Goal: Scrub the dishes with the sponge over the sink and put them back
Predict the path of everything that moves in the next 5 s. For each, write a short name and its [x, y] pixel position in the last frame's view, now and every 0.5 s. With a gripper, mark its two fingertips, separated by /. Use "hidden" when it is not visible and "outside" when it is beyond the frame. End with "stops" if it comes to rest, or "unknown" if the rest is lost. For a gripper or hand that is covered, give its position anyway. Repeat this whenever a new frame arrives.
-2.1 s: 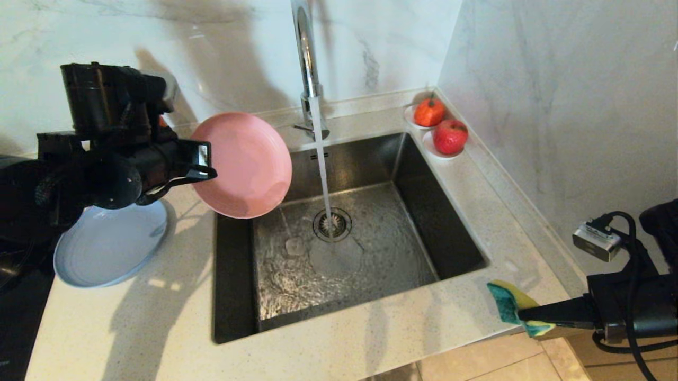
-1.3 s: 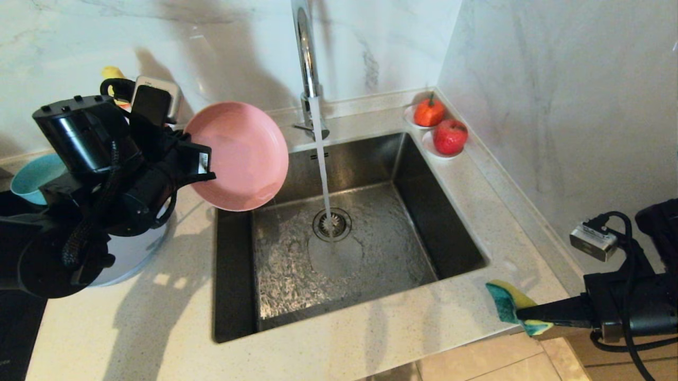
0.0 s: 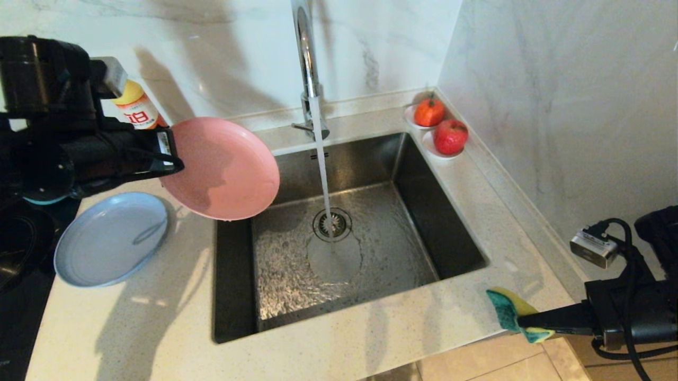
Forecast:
pink plate: [218, 169] [151, 164] [85, 163] [30, 194] [13, 219] [4, 244] [3, 267] [3, 271] [3, 280] stops
robot's left gripper: [162, 147]/[163, 147] [98, 155]/[98, 155] [0, 167]/[1, 166] outside outside outside outside outside outside outside [75, 210]/[76, 209]

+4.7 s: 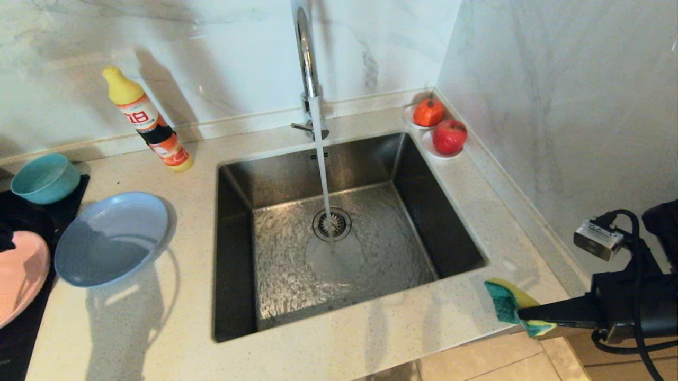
yellow and green sponge: [519, 308] [519, 302] [518, 298] [518, 296] [512, 280] [517, 265] [530, 269] [537, 284] [532, 285] [524, 278] [515, 271]
robot's left gripper: [10, 245]/[11, 244] [129, 186]/[130, 186] [102, 171]/[103, 171] [39, 319]/[39, 319] outside outside outside stops
robot's right gripper: [533, 309]/[534, 310] [533, 306]/[533, 306] [534, 301]/[534, 301] [533, 300]/[533, 300] [529, 284]/[529, 284] [522, 271]/[522, 271] [539, 273]/[539, 273] [548, 300]/[549, 299] [549, 309]/[550, 308] [541, 299]/[542, 298] [521, 287]/[522, 287]

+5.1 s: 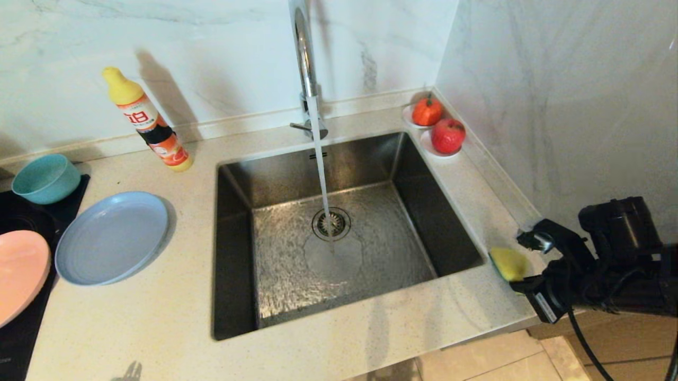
yellow and green sponge: [514, 270] [503, 256] [499, 247] [497, 240] stops
robot's right gripper: [519, 285]/[520, 285] [508, 271]/[509, 270] [506, 261]/[506, 260] [508, 256]/[509, 255] [505, 255]/[510, 251] [494, 260]/[518, 241] [493, 258]/[525, 233] [497, 252]/[532, 224] [500, 251]/[537, 221] [491, 252]/[530, 224] [497, 234]/[513, 225]

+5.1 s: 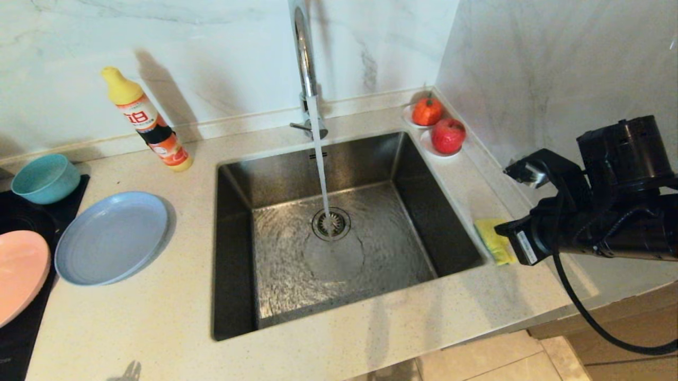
robot's left gripper: outside outside outside outside outside outside outside outside outside outside [194, 205]/[194, 205]
robot's right gripper: [501, 230]/[508, 227] [517, 224]/[518, 223] [573, 265]/[574, 265] [670, 356]/[671, 356] outside outside stops

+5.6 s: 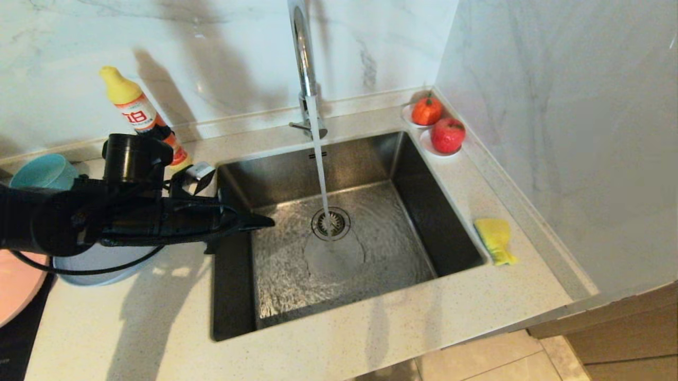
robot's left gripper: [271, 223]/[272, 222] [282, 187]/[282, 187] [285, 173]/[285, 172] [285, 157]/[285, 156] [288, 149]/[288, 148] [289, 140]/[289, 139] [290, 134]/[290, 134] [291, 128]/[291, 127] [292, 125]/[292, 124] [290, 121]/[290, 121] [290, 118]/[290, 118]

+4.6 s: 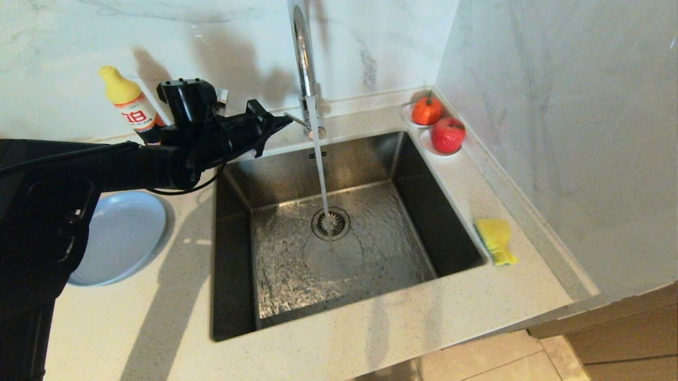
robot's left gripper: [289, 120]/[290, 119] [290, 118]/[290, 118] [288, 113]/[288, 113] [279, 117]/[279, 116] [223, 109]/[223, 109] [99, 78]/[100, 78] outside outside outside outside outside

